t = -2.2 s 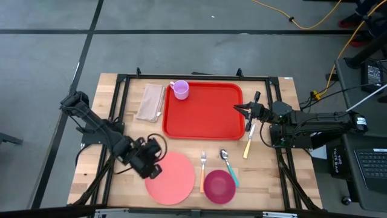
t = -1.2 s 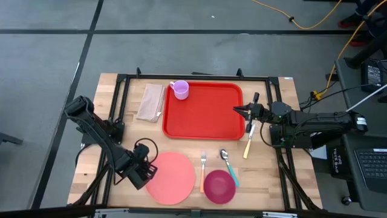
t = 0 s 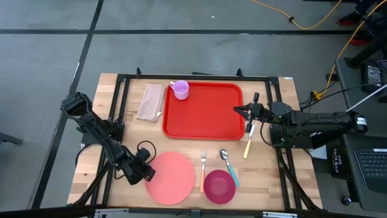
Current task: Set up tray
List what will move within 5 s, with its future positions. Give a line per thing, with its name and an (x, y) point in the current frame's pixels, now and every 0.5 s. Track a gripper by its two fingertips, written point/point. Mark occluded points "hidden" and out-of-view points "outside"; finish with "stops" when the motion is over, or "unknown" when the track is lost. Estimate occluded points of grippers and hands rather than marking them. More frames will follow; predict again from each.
pink plate: (170, 178) (170, 178) (171, 182) (171, 176) (172, 166) (176, 153) (182, 140) (186, 128) (185, 120) (185, 116) (184, 115)
robot's left gripper: (148, 170)/(153, 173) (148, 169)/(151, 172) (151, 170)/(151, 170) (153, 167)/(153, 167) (152, 157)/(152, 157) (156, 145)/(156, 145) (160, 132)/(160, 132) (166, 121)/(166, 121) (166, 112)/(166, 112) (168, 112)/(169, 112) (165, 110)/(165, 110)

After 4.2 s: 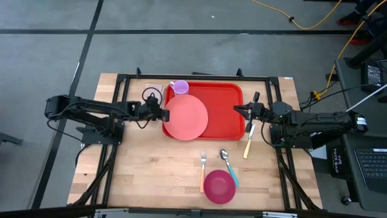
robot's left gripper: (167, 113)/(167, 113) (167, 111)/(167, 111) (165, 111)/(165, 111) (168, 114)/(168, 114) (167, 114)/(168, 115) (167, 114)/(169, 115) (170, 112)/(172, 114) (169, 105)/(171, 107) (173, 110)/(173, 110) (176, 112)/(176, 113) (178, 110)/(178, 110)
robot's right gripper: (233, 108)/(234, 107) (233, 108)/(234, 107) (233, 108)/(234, 107) (233, 108)/(234, 107) (233, 108)/(234, 107) (233, 108)/(234, 107) (233, 108)/(234, 107) (233, 108)/(234, 107) (233, 110)/(233, 109) (232, 118)/(232, 118) (232, 134)/(232, 133)

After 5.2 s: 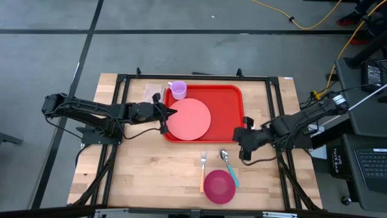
magenta bowl: (220, 187) (220, 187) (220, 187) (220, 187) (220, 187) (220, 187) (220, 187) (220, 187) (221, 187) (221, 181) (219, 166)
robot's left gripper: (177, 111)/(177, 111) (177, 111)/(177, 111) (177, 111)/(177, 111) (177, 111)/(177, 111) (177, 111)/(177, 111) (177, 114)/(177, 114) (177, 137)/(177, 137) (172, 149)/(172, 149) stops
robot's right gripper: (233, 141)/(233, 140) (237, 157)/(237, 156) (238, 169)/(238, 169) (237, 172)/(237, 171) (234, 173)/(236, 169) (231, 174)/(235, 168) (228, 177)/(232, 171) (228, 178)/(231, 172) (231, 177)/(234, 173) (230, 177)/(231, 176) (229, 164)/(229, 164)

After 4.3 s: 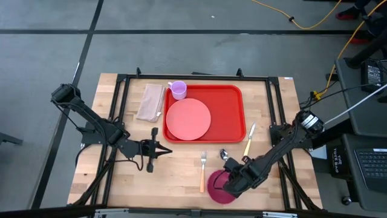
magenta bowl: (223, 187) (220, 172) (217, 157) (215, 142) (214, 136) (213, 134) (211, 132) (209, 131) (206, 130) stops
robot's left gripper: (173, 152)/(173, 152) (173, 151)/(173, 152) (175, 148)/(175, 148) (188, 153)/(188, 154) (189, 139)/(189, 142) (188, 137)/(187, 142) (192, 137)/(190, 142) (198, 139)/(195, 143) (197, 140)/(195, 145) (195, 137)/(193, 141) (194, 141)/(193, 142)
robot's right gripper: (232, 176)/(232, 175) (229, 173)/(230, 173) (225, 151)/(225, 151) (220, 131)/(221, 131) (220, 125)/(220, 124) (220, 126)/(220, 125) (220, 125)/(220, 124) (217, 122)/(217, 122) (211, 119)/(211, 119) stops

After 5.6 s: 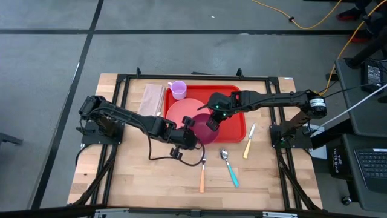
magenta bowl: (204, 129) (201, 129) (198, 128) (194, 127) (190, 123) (186, 116) stops
robot's left gripper: (193, 137)/(192, 140) (191, 135)/(190, 138) (190, 138)/(190, 138) (186, 138)/(186, 138) (183, 136)/(183, 136) (181, 130)/(181, 130) (184, 124)/(184, 124) (185, 124)/(185, 124) (185, 125)/(185, 125) (184, 126)/(184, 127) (183, 124)/(182, 128)
robot's right gripper: (210, 119)/(211, 119) (211, 120)/(211, 119) (208, 121)/(209, 119) (206, 119)/(208, 115) (209, 115)/(209, 115) (213, 127)/(213, 127) (215, 132)/(215, 132) stops

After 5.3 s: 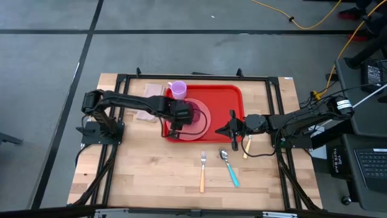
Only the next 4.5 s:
robot's left gripper: (184, 120)/(183, 125) (181, 105)/(181, 111) (170, 114)/(170, 114) (160, 118)/(160, 118) (157, 117)/(157, 117) (156, 115)/(158, 119) (155, 119)/(159, 125) stops
robot's right gripper: (215, 132)/(215, 132) (215, 132)/(215, 132) (216, 133)/(216, 132) (216, 131)/(216, 131) (216, 126)/(216, 126) (216, 124)/(216, 124) (216, 118)/(216, 118) (215, 117)/(215, 117) (215, 117)/(215, 117) (216, 112)/(216, 112)

